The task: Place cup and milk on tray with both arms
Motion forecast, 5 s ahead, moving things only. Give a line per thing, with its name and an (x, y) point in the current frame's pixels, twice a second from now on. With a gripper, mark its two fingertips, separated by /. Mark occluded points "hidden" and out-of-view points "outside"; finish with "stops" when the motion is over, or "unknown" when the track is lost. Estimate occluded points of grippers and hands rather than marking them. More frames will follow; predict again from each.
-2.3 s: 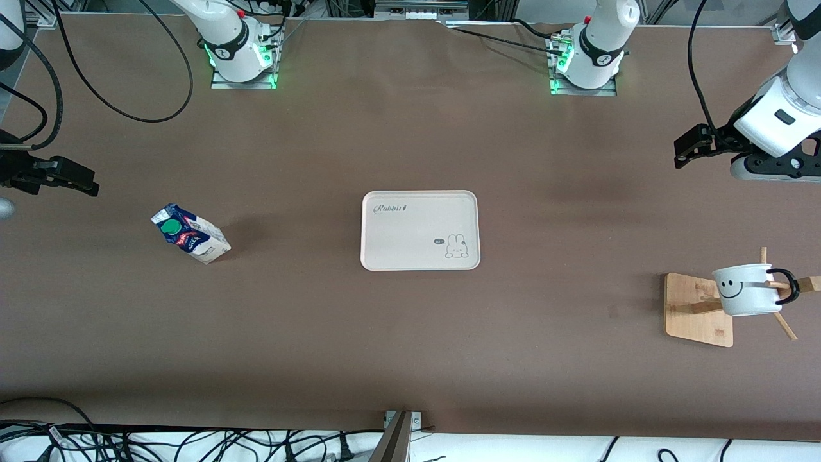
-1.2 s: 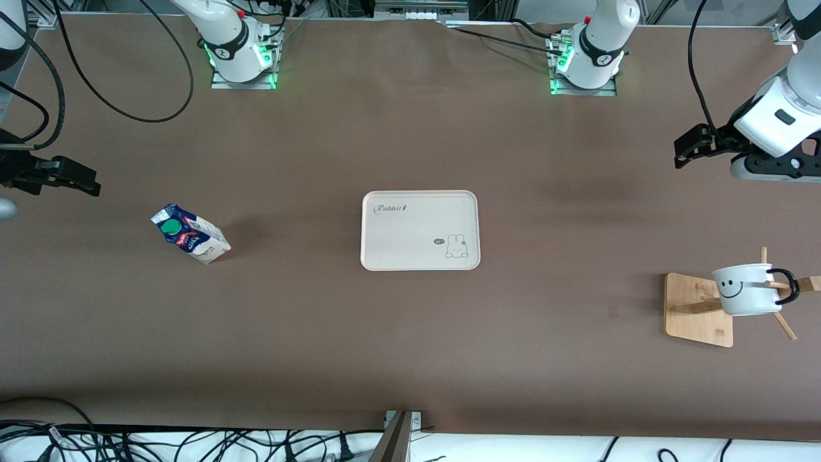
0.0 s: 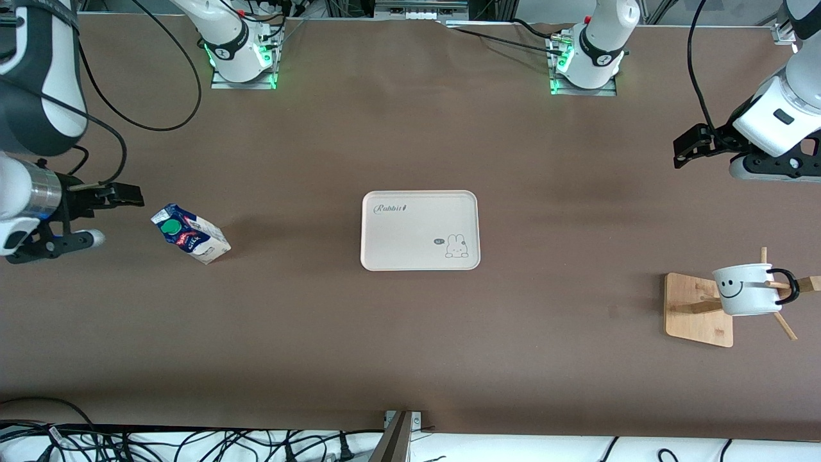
robot's left gripper: (678, 164)/(729, 166) (671, 178)/(722, 179) (665, 188)/(716, 189) (665, 221)/(714, 221) (685, 249)/(728, 241) (697, 255)/(732, 244) (704, 265)/(731, 253) (709, 277)/(736, 265) (715, 281)/(739, 269) (717, 280)/(726, 276) (718, 278)/(721, 277)
robot's right gripper: (94, 212)/(140, 201) (114, 224)/(156, 211) (132, 227)/(169, 209) (137, 228)/(173, 211) (142, 230)/(177, 213) (149, 228)/(184, 211) (158, 226)/(192, 209) (155, 230)/(189, 212) (155, 233)/(189, 214) (167, 233)/(201, 214) (166, 233)/(197, 213)

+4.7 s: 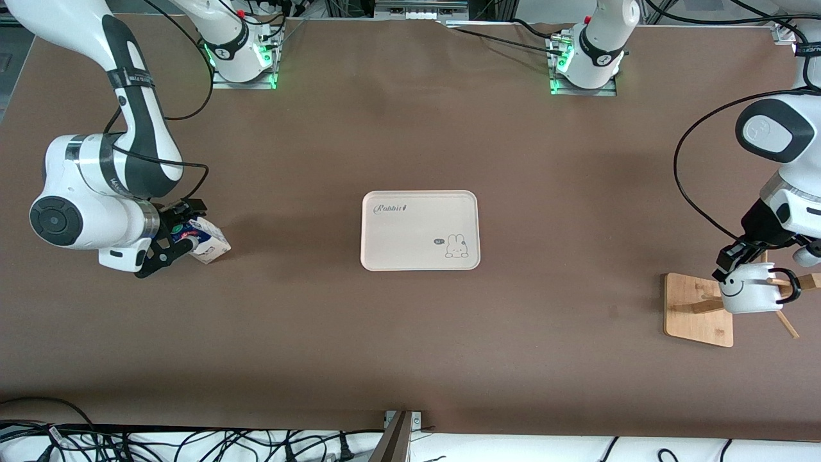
blue and white milk carton: (191, 234) (191, 234) (196, 232) (210, 228) (225, 224) (289, 212) (340, 204) (371, 210) (380, 212) stops
white smiley mug: (753, 287) (745, 284) (733, 278) (714, 265) (696, 253) (696, 246) (691, 230) (676, 208) (647, 201) (612, 199) (589, 198)
robot's left gripper: (717, 279)/(722, 277) (715, 275)/(718, 274) (707, 262)/(710, 261) (696, 255)/(699, 254) (671, 228)/(675, 228) (673, 221)/(677, 221) (671, 202)/(675, 203) (660, 178)/(664, 179) (642, 163)/(646, 163) (597, 171)/(601, 171) (566, 174)/(571, 174)
robot's right gripper: (169, 232)/(201, 213) (165, 232)/(193, 213) (175, 227)/(186, 219) (171, 229)/(183, 221) (199, 209)/(212, 205) (285, 190)/(299, 188) (331, 181)/(345, 180) (371, 190)/(384, 190) (376, 196)/(389, 196) (378, 195)/(395, 194) (367, 194)/(404, 191)

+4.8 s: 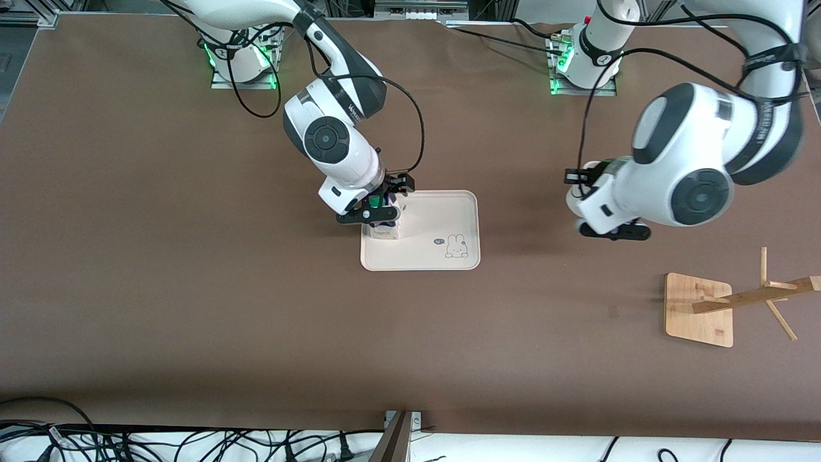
white smiley mug: (589, 198) hidden hidden hidden hidden hidden hidden hidden (458, 216) stops
robot's left gripper: (580, 174)/(584, 174) (553, 175)/(557, 175) (492, 189)/(496, 190) (450, 190)/(453, 190) (441, 201)/(444, 201) (433, 198)/(444, 199) (426, 203)/(459, 205) (468, 209)/(507, 211) (553, 206)/(602, 206) (672, 192)/(727, 195) (678, 181)/(731, 184)
robot's right gripper: (369, 196)/(403, 193) (345, 176)/(386, 172) (260, 165)/(309, 166) (196, 174)/(244, 182) (90, 178)/(139, 186) (43, 183)/(91, 196) (30, 175)/(80, 189) (45, 179)/(94, 191) (47, 186)/(99, 190) (46, 181)/(101, 184) (40, 163)/(96, 166)

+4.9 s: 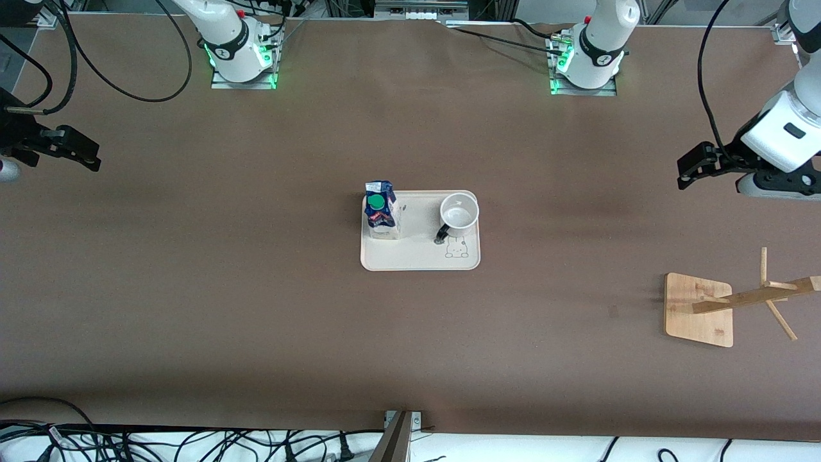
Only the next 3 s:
robot's left gripper: (681, 184)/(734, 188) (673, 171)/(724, 175) (665, 170)/(718, 173) stops
robot's right gripper: (39, 163)/(96, 167) (59, 163)/(115, 164) (57, 163)/(112, 164) (65, 160)/(123, 159) (58, 162)/(118, 159) (49, 164)/(107, 163) (46, 166)/(104, 164)

